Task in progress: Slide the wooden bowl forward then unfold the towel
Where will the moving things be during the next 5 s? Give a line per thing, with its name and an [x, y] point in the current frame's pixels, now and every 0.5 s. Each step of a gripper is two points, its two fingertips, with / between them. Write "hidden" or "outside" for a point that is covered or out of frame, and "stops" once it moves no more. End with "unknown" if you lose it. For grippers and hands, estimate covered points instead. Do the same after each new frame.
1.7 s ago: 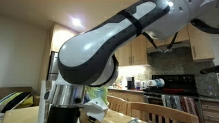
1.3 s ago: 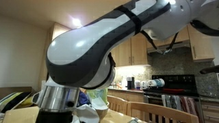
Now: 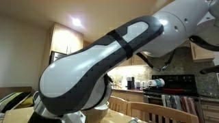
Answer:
gripper: outside outside outside outside outside outside outside [67, 120]/outside outside outside outside

